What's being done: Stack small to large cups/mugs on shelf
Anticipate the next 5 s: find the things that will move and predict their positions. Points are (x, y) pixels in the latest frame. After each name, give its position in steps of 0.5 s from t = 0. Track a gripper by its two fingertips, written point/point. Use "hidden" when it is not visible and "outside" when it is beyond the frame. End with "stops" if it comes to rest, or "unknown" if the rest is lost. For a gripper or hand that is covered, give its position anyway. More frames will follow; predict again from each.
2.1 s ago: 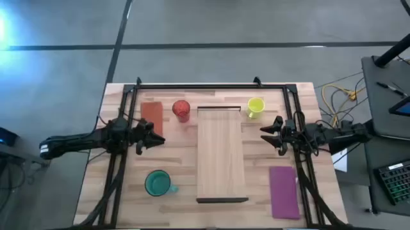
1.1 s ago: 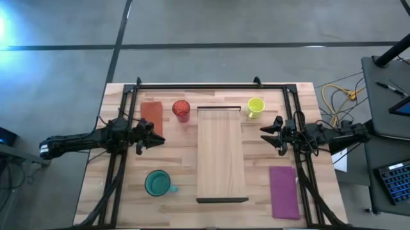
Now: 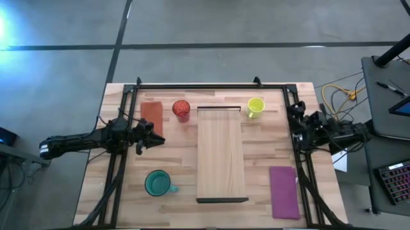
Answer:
yellow mug: (256, 107) (256, 107) (256, 107) (256, 107) (256, 107) (256, 107) (256, 107) (256, 106) (259, 105) (249, 117) (228, 127)
robot's right gripper: (285, 113)/(284, 106) (273, 100)/(278, 93) (276, 91)/(283, 90) (258, 87)/(266, 85) (268, 94)/(275, 93) (262, 104)/(269, 104) (260, 106)/(267, 106) (261, 106)/(262, 106) (269, 97)/(270, 97) (255, 116)/(255, 116) (224, 120)/(224, 120)

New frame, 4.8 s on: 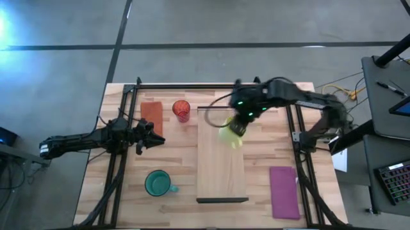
yellow mug: (231, 132) (222, 119) (216, 115) (229, 125) (222, 124) (215, 123) (211, 122) (210, 122) (211, 121) (211, 120) (213, 119)
robot's right gripper: (235, 123)/(235, 123) (221, 112)/(221, 111) (224, 111)/(224, 111) (237, 123)/(237, 123) (235, 121)/(235, 121) (223, 123)/(225, 124) (220, 122)/(227, 124) (209, 123)/(215, 123) (201, 135)/(201, 135) (197, 134)/(197, 134) (198, 125)/(198, 125)

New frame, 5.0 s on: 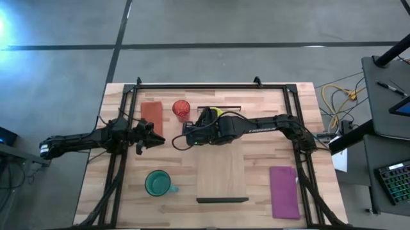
robot's left gripper: (165, 141)/(165, 143) (165, 141)/(165, 143) (165, 141)/(165, 143) (161, 131)/(159, 132) (147, 115)/(145, 117) (165, 118)/(165, 121) (161, 135)/(162, 138) (146, 153)/(145, 156) (150, 175)/(148, 180) (152, 168)/(153, 174) (156, 172)/(157, 178)
robot's right gripper: (198, 125)/(198, 125) (198, 125)/(198, 125) (176, 130)/(180, 129) (176, 138)/(182, 134) (182, 129)/(187, 125) (199, 121)/(204, 117) (224, 123)/(230, 119) (224, 123)/(230, 119) (224, 124)/(230, 120) (224, 125)/(230, 121) (224, 127)/(230, 123)

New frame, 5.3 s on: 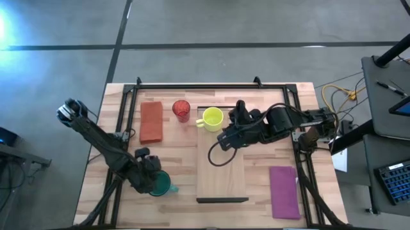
large teal mug: (159, 183) (163, 178) (179, 163) (199, 154) (206, 149) (213, 144) (214, 143) (214, 143) (213, 143) (218, 140) (219, 141)
robot's left gripper: (159, 171)/(160, 176) (163, 172)/(163, 172) (179, 145)/(179, 146) (206, 144)/(206, 144) (217, 138)/(217, 142) (215, 132)/(216, 139) (189, 131)/(191, 138) (192, 142)/(194, 149) (198, 140)/(200, 146) (202, 133)/(204, 139) (192, 135)/(194, 141)
robot's right gripper: (224, 129)/(230, 125) (230, 135)/(235, 131) (232, 144)/(236, 142) (235, 147)/(235, 147) (234, 163)/(234, 163) (234, 164)/(234, 164) (236, 146)/(236, 146) (230, 131)/(230, 131) (227, 144)/(227, 144) (227, 152)/(227, 152) (238, 134)/(238, 134)

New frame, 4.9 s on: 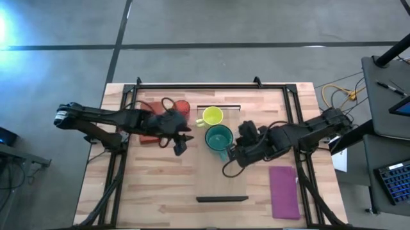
large teal mug: (219, 141) (219, 141) (217, 145) (216, 150) (215, 150) (215, 150) (216, 156) (215, 164) (214, 162) (210, 157) (210, 156)
robot's left gripper: (192, 130)/(194, 137) (201, 145)/(203, 151) (203, 138)/(205, 144) (203, 130)/(206, 136) (195, 144)/(197, 150) (202, 146)/(204, 153) (203, 135)/(205, 141) (192, 134)/(194, 140) (193, 134)/(195, 140) (195, 136)/(197, 142) (197, 137)/(198, 144)
robot's right gripper: (236, 140)/(236, 140) (232, 123)/(232, 123) (225, 128)/(225, 128) (231, 140)/(231, 140) (237, 131)/(237, 131) (226, 131)/(226, 131) (226, 145)/(226, 145) (236, 145)/(236, 145) (229, 173)/(229, 173) (223, 166)/(223, 166) (224, 158)/(224, 158)

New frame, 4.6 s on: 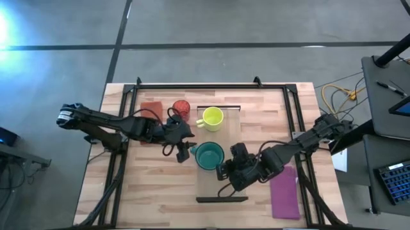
large teal mug: (209, 156) (211, 157) (212, 157) (211, 156) (210, 154) (208, 152) (210, 151) (211, 146) stops
robot's left gripper: (195, 136)/(197, 142) (198, 138)/(199, 145) (199, 140)/(201, 146) (199, 136)/(200, 143) (201, 128)/(202, 134) (194, 135)/(195, 141) (199, 137)/(200, 143) (199, 129)/(201, 136) (197, 127)/(199, 133) (178, 107)/(181, 113) (172, 101)/(177, 107)
robot's right gripper: (222, 164)/(222, 164) (225, 157)/(225, 157) (229, 167)/(229, 167) (220, 167)/(220, 167) (221, 161)/(221, 161) (221, 162)/(221, 162) (217, 164)/(217, 164) (217, 157)/(217, 157) (218, 156)/(218, 156) (217, 157)/(220, 156) (227, 162)/(234, 158)

